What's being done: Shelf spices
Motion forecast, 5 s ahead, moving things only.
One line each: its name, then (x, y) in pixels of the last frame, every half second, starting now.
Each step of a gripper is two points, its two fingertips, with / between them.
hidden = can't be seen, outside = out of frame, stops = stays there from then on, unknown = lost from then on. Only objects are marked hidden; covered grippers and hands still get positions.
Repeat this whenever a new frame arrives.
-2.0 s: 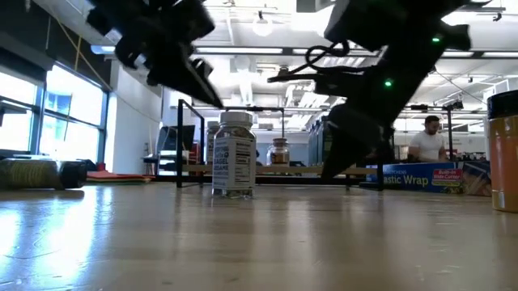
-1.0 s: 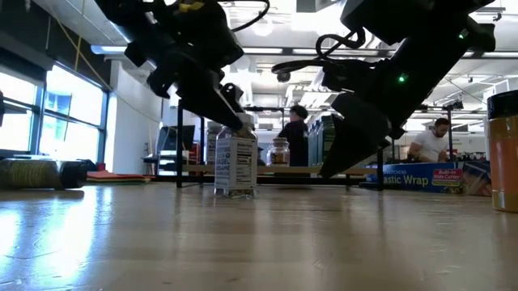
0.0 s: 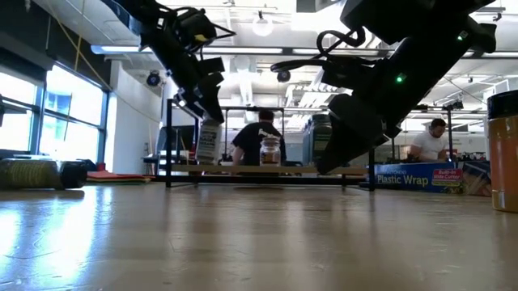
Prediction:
white-capped bagel seasoning jar: (209, 140) (206, 141) (204, 141) (194, 141) (192, 141) (192, 141) (193, 141) (200, 141) stops
robot's left gripper: (214, 121)/(221, 121) (214, 113)/(224, 113) (227, 123)/(232, 125) (231, 118)/(233, 122) (202, 85)/(202, 85) (195, 106)/(195, 106) (195, 116)/(195, 116) (204, 114)/(204, 114) (201, 117)/(201, 117) (205, 117)/(205, 117) (206, 97)/(206, 97)
robot's right gripper: (321, 171)/(335, 164) (320, 171)/(335, 164) (314, 167)/(330, 160) (314, 167)/(330, 161) (304, 164)/(319, 158) (281, 148)/(297, 147) stops

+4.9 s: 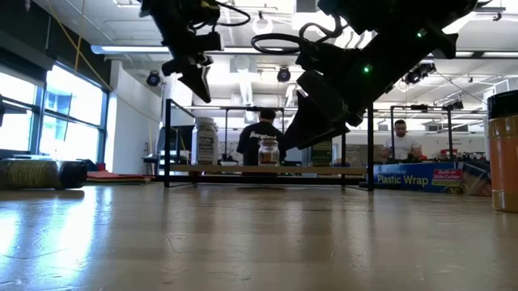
white-capped bagel seasoning jar: hidden hidden hidden hidden hidden hidden (58, 39) (144, 99) (190, 136) (191, 139) (194, 140)
robot's left gripper: (208, 101)/(208, 101) (156, 43)/(156, 43) outside outside outside outside outside (172, 97)/(172, 94) (189, 119)/(186, 120) (191, 116)/(185, 119) (197, 107)/(190, 112)
robot's right gripper: (281, 148)/(297, 147) (262, 129)/(275, 133) (237, 90)/(251, 97) (236, 89)/(248, 97) (236, 90)/(249, 98) (236, 91)/(249, 98) (258, 104)/(273, 102) (281, 89)/(296, 90) (280, 90)/(296, 92) (279, 90)/(296, 92) (266, 78)/(284, 87)

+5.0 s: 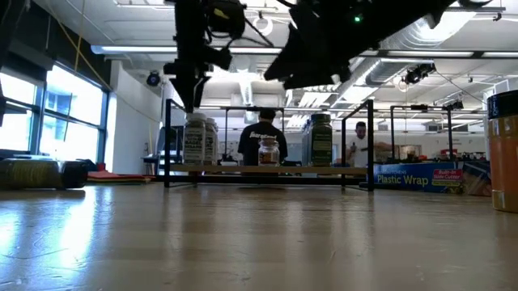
robot's left gripper: (197, 107)/(190, 112) (188, 55)/(189, 55) (181, 34)/(184, 32) (174, 36)/(175, 33) (184, 80)/(187, 79) (171, 65)/(171, 63) (108, 93)/(106, 92) (81, 140)/(68, 138) (68, 159)/(53, 160) (72, 169)/(62, 171) (83, 160)/(76, 160)
robot's right gripper: (266, 78)/(284, 87) (229, 76)/(237, 79) (213, 127)/(213, 127) (214, 141)/(214, 141) (236, 88)/(236, 88) (309, 94)/(309, 94) (300, 83)/(300, 83) (300, 83)/(300, 83) (300, 81)/(300, 81) (303, 76)/(303, 76) (303, 76)/(303, 76)

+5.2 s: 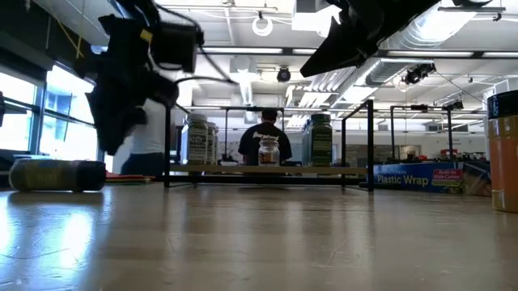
olive-green spice jar with black cap: (57, 175) (51, 175) (63, 175) (135, 136) (235, 98) (236, 134) (232, 145) (227, 156) (229, 156) (229, 94) (232, 103)
robot's left gripper: (108, 154)/(103, 150) (88, 128)/(76, 124) (89, 175)/(66, 176) (144, 162)/(132, 159) (251, 95)/(253, 84) (245, 140)/(246, 131) (230, 152)/(225, 140) (189, 154)/(184, 146) (186, 153)/(183, 148) (174, 125)/(167, 115) (156, 110)/(151, 101)
robot's right gripper: (301, 74)/(301, 74) (300, 73)/(300, 73) (299, 71)/(299, 71) (286, 50)/(286, 50) (273, 35)/(275, 40) (249, 61)/(255, 75) (219, 89)/(222, 99) (212, 109)/(215, 117) (218, 133)/(220, 137) (210, 80)/(217, 84) (230, 101)/(237, 104)

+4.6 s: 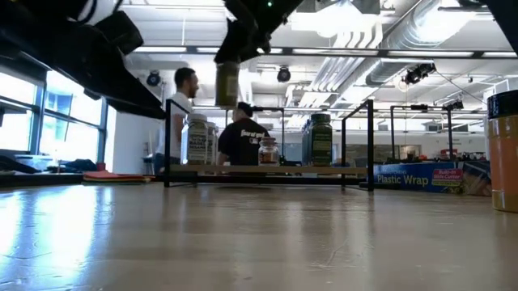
olive-green spice jar with black cap: (228, 78) (233, 109) (238, 139) (238, 145) stops
robot's left gripper: (167, 117)/(161, 108) (156, 111)/(151, 101) (156, 111)/(152, 100) (156, 108)/(153, 97) (117, 46)/(102, 24) outside outside outside outside (175, 63)/(176, 52) (236, 104)/(236, 104)
robot's right gripper: (216, 65)/(222, 69) (230, 114)/(237, 117) (229, 134)/(236, 136) (226, 124)/(236, 128) (233, 76)/(239, 80) (232, 59)/(234, 63) (289, 93)/(284, 91) (300, 74)/(298, 75) (299, 72)/(296, 73) (334, 88)/(331, 84) (357, 72)/(353, 71)

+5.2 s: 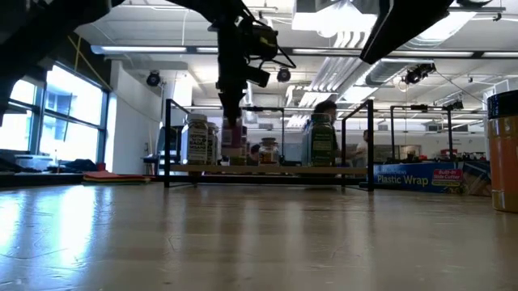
orange spice jar with black cap: (515, 151) (515, 151) (515, 151) (515, 151) (503, 137) (355, 93) (254, 85) (243, 115) (234, 138) stops
robot's left gripper: (231, 121)/(231, 123) (234, 121)/(234, 124) (239, 104)/(239, 107) (219, 53)/(220, 50) (179, 47)/(182, 41) (151, 39)/(153, 39) (134, 24)/(131, 18) (134, 21)/(132, 15) (134, 21)/(132, 15) (132, 19)/(129, 12) (131, 12)/(127, 5)
robot's right gripper: (366, 63)/(361, 61) (366, 55)/(362, 52) (394, 62)/(383, 60) outside/(501, 84) outside/(499, 139) (323, 28)/(323, 43) (233, 85)/(239, 88) (230, 118)/(238, 119) (223, 126)/(234, 124) (221, 121)/(231, 117) (224, 88)/(223, 83)

